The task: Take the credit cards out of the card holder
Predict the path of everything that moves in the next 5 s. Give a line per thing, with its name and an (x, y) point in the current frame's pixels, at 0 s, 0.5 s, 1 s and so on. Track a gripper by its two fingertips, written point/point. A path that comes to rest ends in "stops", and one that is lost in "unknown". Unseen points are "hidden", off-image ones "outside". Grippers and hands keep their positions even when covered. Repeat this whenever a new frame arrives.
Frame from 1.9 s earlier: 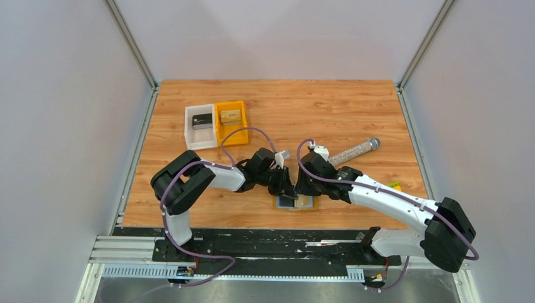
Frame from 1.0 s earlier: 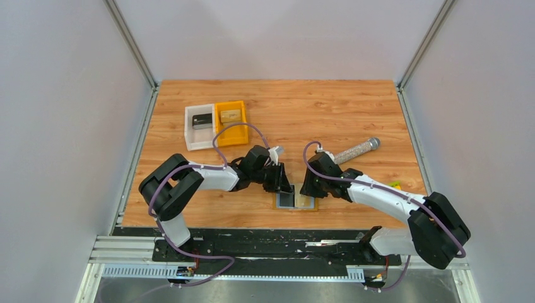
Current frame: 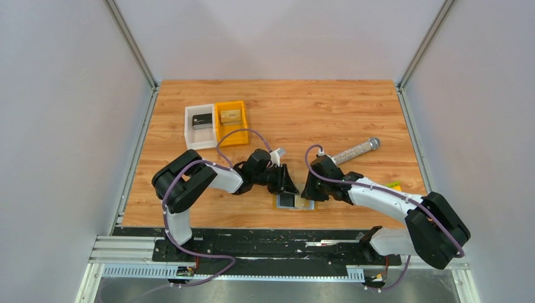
gold credit card: (303, 197) (303, 197) (301, 196) (292, 192) (288, 191) (288, 198) (288, 200) (288, 201) (284, 184) (283, 167) (282, 156)
robot's left gripper: (295, 193)/(299, 193) (297, 194)/(299, 193) (297, 193)/(297, 193) (288, 188)/(288, 188) (284, 189)/(284, 189) (283, 195)/(283, 195) (284, 195)/(284, 195) (285, 194)/(285, 194) (269, 167)/(274, 167) (269, 162)/(274, 162) (274, 159)/(275, 158)
robot's right gripper: (302, 196)/(306, 197) (302, 196)/(306, 197) (303, 195)/(307, 196) (304, 193)/(309, 194) (296, 179)/(303, 177) (291, 182)/(296, 179) (289, 186)/(293, 183) (289, 189)/(290, 188) (287, 174)/(288, 174) (288, 156)/(289, 156) (291, 149)/(291, 149)

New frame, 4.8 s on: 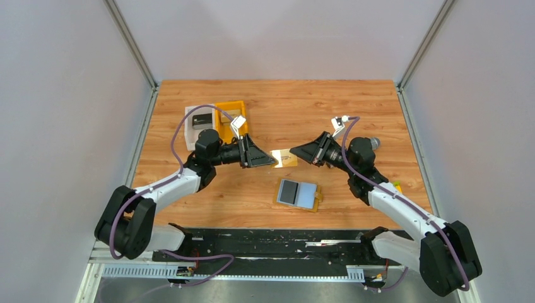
gold credit card: (284, 158) (279, 152) (265, 137) (242, 119) (230, 114) stops
robot's left gripper: (272, 161)/(275, 160) (274, 158)/(274, 158) (257, 137)/(257, 137) (230, 119)/(230, 119) (225, 106)/(225, 106) (226, 112)/(226, 112) (224, 113)/(227, 112) (222, 112)/(227, 109) (220, 108)/(227, 105) (219, 110)/(226, 106) (227, 124)/(234, 121)
robot's right gripper: (291, 149)/(291, 149) (291, 150)/(292, 151) (289, 153)/(300, 157) (291, 159)/(304, 158) (290, 158)/(304, 157) (289, 158)/(304, 157) (289, 158)/(304, 158) (289, 158)/(304, 158) (289, 158)/(305, 158) (289, 157)/(305, 159) (293, 169)/(303, 173)

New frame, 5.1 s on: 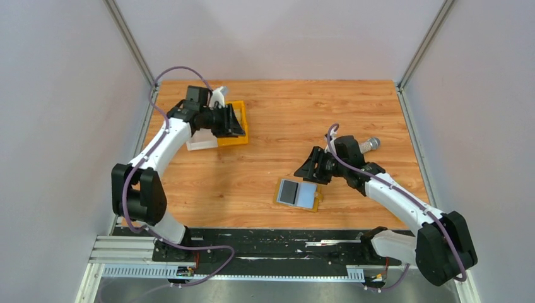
robot's left gripper: (238, 135)/(245, 133) (267, 175)/(273, 175) (279, 180)/(282, 180) (280, 191)/(282, 191) stops
robot's right gripper: (295, 174)/(302, 177) (294, 188)/(298, 190) (293, 187)/(297, 189) (294, 190)/(298, 192) (293, 190)/(296, 191) (294, 189)/(295, 190) (295, 189)/(296, 189) (299, 188)/(300, 188) stops

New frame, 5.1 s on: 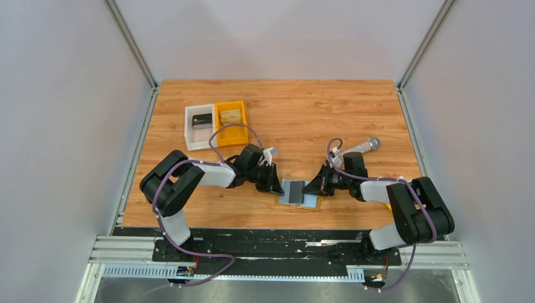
black credit card: (296, 193) (296, 194) (303, 183) (304, 171) (296, 167) hidden (282, 169) (281, 169) (284, 166) (284, 164) (279, 166)
robot's left gripper: (282, 194)/(283, 193) (282, 194)/(283, 194) (282, 193)/(283, 193) (278, 184)/(286, 183) (266, 156)/(276, 150) (269, 160)/(277, 152) (271, 165)/(277, 159) (275, 165)/(279, 161) (279, 164)/(279, 164) (273, 161)/(273, 161) (271, 164)/(271, 164)
robot's right gripper: (303, 189)/(303, 189) (302, 191)/(303, 191) (310, 182)/(311, 182) (306, 172)/(306, 172) (299, 169)/(299, 169) (287, 175)/(288, 174) (285, 174)/(286, 173) (285, 174)/(286, 174) (284, 176)/(287, 173) (295, 175)/(305, 168) (300, 170)/(311, 165)

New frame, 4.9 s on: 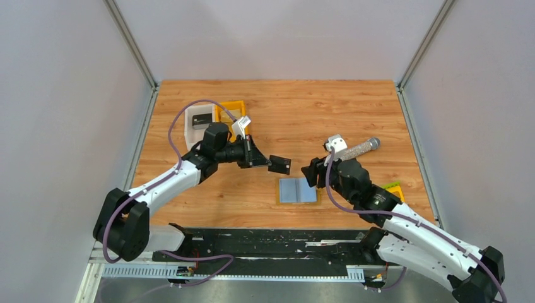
black credit card: (279, 165) (281, 175) (281, 181) (280, 177) (281, 157) (280, 155) (279, 160) (277, 173) (280, 184) (282, 181) (286, 161)
robot's left gripper: (271, 163)/(271, 163) (272, 170)/(272, 170) (271, 177)/(271, 177) (266, 169)/(269, 171) (264, 159)/(268, 159) (271, 152)/(272, 150) (273, 152)/(273, 152) (276, 166)/(276, 166) (278, 177)/(278, 177) (271, 170)/(273, 171) (266, 160)/(268, 160)
robot's right gripper: (302, 169)/(313, 164) (287, 162)/(294, 154) (276, 175)/(279, 169) (276, 170)/(277, 169) (284, 147)/(284, 147) (284, 145)/(284, 145) (279, 155)/(281, 155) (288, 153)/(291, 150) (279, 172)/(280, 172) (282, 169)/(282, 169) (291, 148)/(291, 148)

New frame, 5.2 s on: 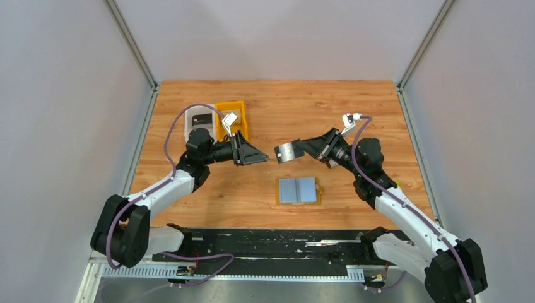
black credit card: (288, 151) (293, 145) (292, 145) (280, 139) (237, 115) (199, 116) (191, 114) (193, 113) (202, 116) stops
robot's left gripper: (266, 158)/(269, 156) (279, 152)/(280, 150) (281, 146)/(281, 146) (267, 139)/(267, 139) (227, 116)/(227, 116) (188, 117)/(188, 117) (183, 113)/(183, 113) (187, 111)/(187, 111) (196, 113)/(196, 113) (196, 113)/(197, 112) (193, 110)/(197, 107)
robot's right gripper: (297, 142)/(297, 142) (303, 137)/(303, 137) (303, 138)/(303, 138) (303, 141)/(306, 146) (303, 149)/(313, 151) (302, 155)/(313, 155) (299, 155)/(311, 154) (296, 152)/(309, 152) stops

